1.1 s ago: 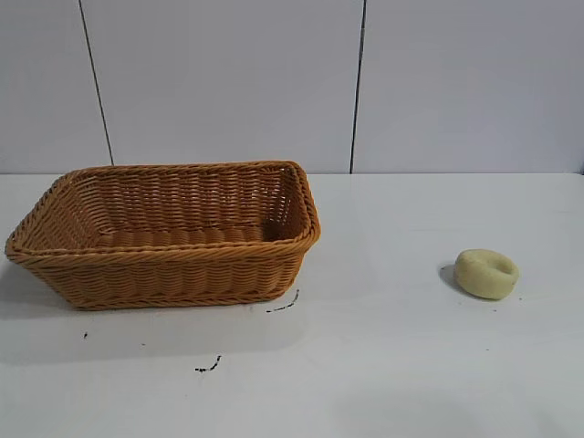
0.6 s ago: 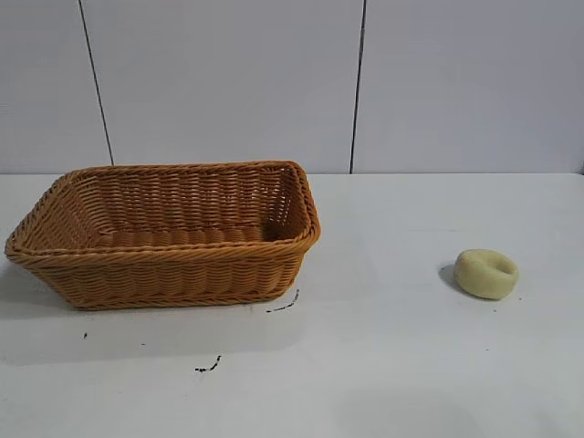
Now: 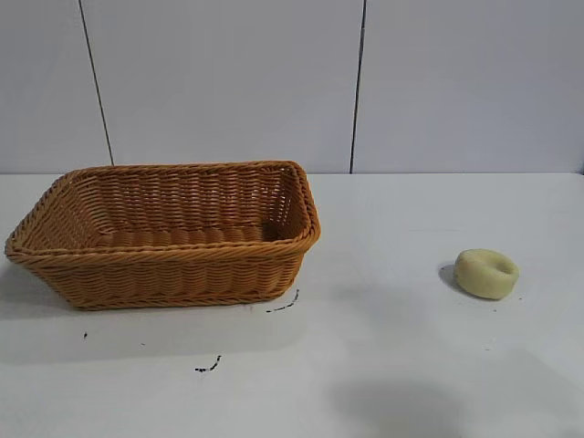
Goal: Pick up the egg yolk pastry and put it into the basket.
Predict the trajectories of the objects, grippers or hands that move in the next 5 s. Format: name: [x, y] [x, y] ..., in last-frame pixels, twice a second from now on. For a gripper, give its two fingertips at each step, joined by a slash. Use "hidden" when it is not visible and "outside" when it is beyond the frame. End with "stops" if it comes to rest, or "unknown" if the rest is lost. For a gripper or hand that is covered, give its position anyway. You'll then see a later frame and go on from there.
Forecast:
pale yellow egg yolk pastry: [486, 274] [486, 274] [486, 274] [486, 274] [487, 274] [488, 273] [488, 251] [487, 145] [405, 113] [260, 153] [185, 217]
robot's right gripper: outside outside [508, 186]/[564, 189] [460, 206]/[513, 205] [451, 249]/[501, 247] [450, 263]/[492, 262] [469, 259]/[474, 259] [474, 128]/[479, 128] [394, 102]/[398, 102] [225, 136]/[229, 135] [172, 218]/[176, 216]

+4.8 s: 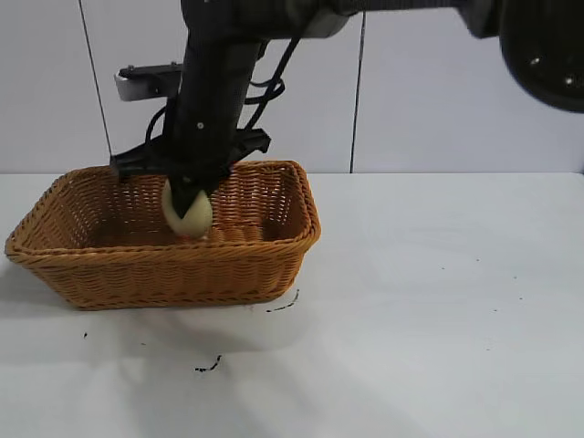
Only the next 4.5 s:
pale yellow egg yolk pastry: [187, 207] [181, 237] stops
robot's right gripper: [173, 202]/[177, 200] [149, 223]/[194, 209] [177, 125]/[226, 116] [353, 108]/[395, 105] [415, 87]/[459, 86] [461, 44]/[514, 43] outside outside stops

